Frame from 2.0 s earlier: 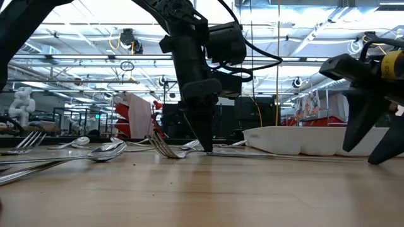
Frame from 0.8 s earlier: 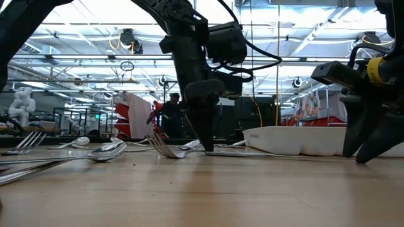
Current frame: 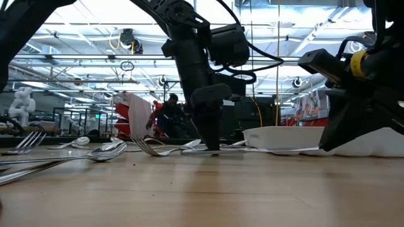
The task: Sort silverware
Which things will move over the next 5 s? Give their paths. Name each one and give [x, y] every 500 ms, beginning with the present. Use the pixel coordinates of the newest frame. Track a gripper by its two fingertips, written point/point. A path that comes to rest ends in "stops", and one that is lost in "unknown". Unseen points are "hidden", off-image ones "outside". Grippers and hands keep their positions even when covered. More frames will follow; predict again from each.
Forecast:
silver table knife: [251, 151] [251, 151] [232, 138] [229, 137] [218, 132] [217, 125] [219, 97] hidden [260, 17] [267, 53] [270, 86]
silver fork: [163, 148] [163, 148] [150, 147] [149, 147] [143, 146] stops
robot's left gripper: [212, 159]/[212, 159] [223, 130]/[222, 129] [227, 123]/[222, 118] [234, 130]/[226, 122] [237, 143]/[232, 138] [227, 137]/[227, 137] [238, 107]/[238, 107] [249, 19]/[249, 18] outside [280, 59]/[280, 59] [267, 91]/[268, 90]
robot's right gripper: [320, 148]/[320, 148] [319, 147]/[319, 147] [296, 123]/[296, 123] [293, 121]/[293, 121] [279, 114]/[279, 114] [282, 112]/[284, 114] [319, 83]/[334, 99] [365, 84]/[381, 104] [369, 91]/[386, 110] [377, 94]/[394, 113] [395, 97]/outside

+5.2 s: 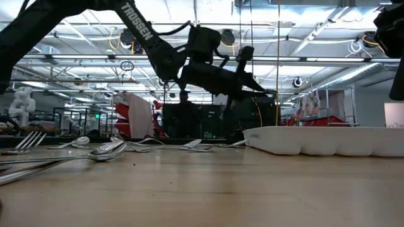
silver table knife: [268, 92] [267, 123] [265, 125] [266, 125] [266, 125] [264, 127] [263, 128] hidden hidden hidden hidden
robot's left gripper: [268, 95]/[269, 95] [272, 125]/[272, 124] [267, 130]/[268, 129] [273, 128]/[274, 126] [274, 126]/[280, 116] [267, 128]/[274, 117] [264, 132]/[272, 122] [253, 128]/[263, 123] [225, 86]/[231, 84] [201, 117]/[204, 117] [205, 131]/[208, 132]
robot's right gripper: [395, 99]/outside [394, 99]/outside [393, 99]/outside [393, 99]/outside [393, 99]/outside [394, 98]/outside [393, 98]/outside [379, 101]/[395, 119] [369, 103]/[384, 118] stops

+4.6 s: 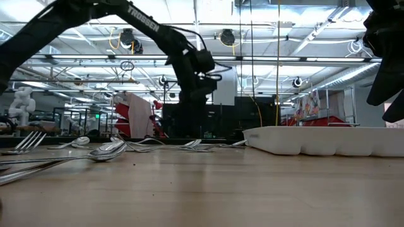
robot's left gripper: [201, 123]/[204, 123] [207, 134]/[209, 135] [211, 144]/[213, 145] [212, 147]/[213, 147] [211, 147]/[212, 147] [220, 139]/[221, 140] [216, 144]/[217, 145] [216, 145]/[216, 145] [216, 145]/[216, 145] [217, 141]/[218, 142] [219, 114]/[219, 114]

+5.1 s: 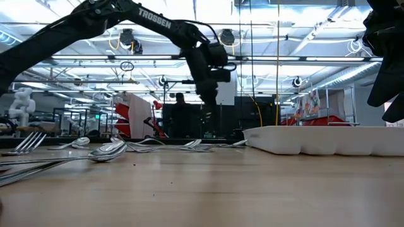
robot's left gripper: [216, 115]/[216, 115] [208, 126]/[209, 124] [214, 143]/[217, 144] [210, 146]/[211, 147] [211, 146]/[211, 146] [223, 129]/[223, 129] [230, 126]/[230, 126] [210, 135]/[213, 133] [213, 147]/[216, 147] stops
robot's right gripper: [370, 106]/[384, 120] [371, 108]/[384, 122] [371, 110]/[384, 123] [372, 111]/[384, 123] [373, 113]/[385, 124] stops

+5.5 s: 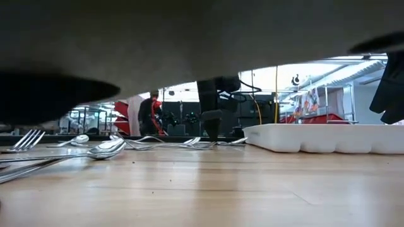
robot's left gripper: [215, 145]/[215, 146] [222, 144]/[223, 144] [238, 135]/[238, 135] [232, 121]/[233, 121] [210, 127]/[212, 125] [215, 138]/[218, 139] [215, 145]/[217, 147] [217, 146]/[217, 147] [229, 139]/[230, 140] [235, 133]/[235, 133] [233, 131]/[240, 128]
robot's right gripper: [374, 114]/[384, 125] [362, 116]/[373, 125] [346, 112]/[358, 122] [346, 112]/[357, 122] [344, 109]/[354, 119] [343, 108]/[353, 119] [344, 109]/[354, 119] [345, 110]/[354, 119] [343, 113]/[352, 121] stops

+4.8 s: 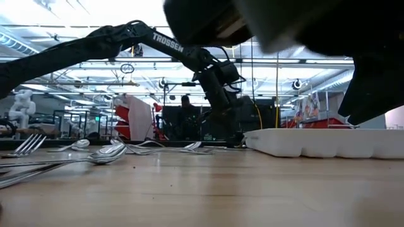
robot's left gripper: [232, 131]/[236, 130] [238, 117]/[246, 112] [231, 131]/[241, 127] [233, 137]/[244, 133] [236, 136]/[247, 132] [239, 136]/[250, 133] [240, 139]/[251, 135] [245, 137]/[247, 136] [243, 140]/[248, 139] [252, 141]/[263, 139] [247, 153]/[258, 151]

